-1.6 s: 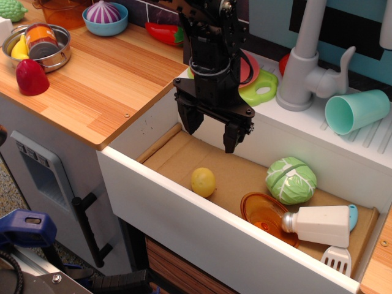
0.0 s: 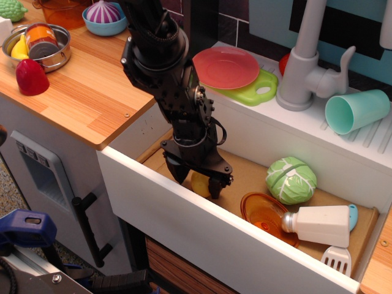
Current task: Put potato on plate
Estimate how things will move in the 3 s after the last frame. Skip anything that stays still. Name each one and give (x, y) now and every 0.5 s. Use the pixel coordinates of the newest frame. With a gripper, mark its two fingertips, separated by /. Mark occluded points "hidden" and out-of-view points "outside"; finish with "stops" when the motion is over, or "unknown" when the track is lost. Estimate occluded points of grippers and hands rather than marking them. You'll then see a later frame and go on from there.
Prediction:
yellow potato: (202, 183) (196, 185) (186, 176) (174, 134) (194, 87) (217, 73) (230, 65)
black robot gripper: (180, 183)/(215, 198) (186, 180)/(213, 191) (178, 173)/(204, 184) (171, 131)/(194, 144) (191, 84)/(212, 97) (211, 65)/(233, 78) (224, 54)/(245, 67)

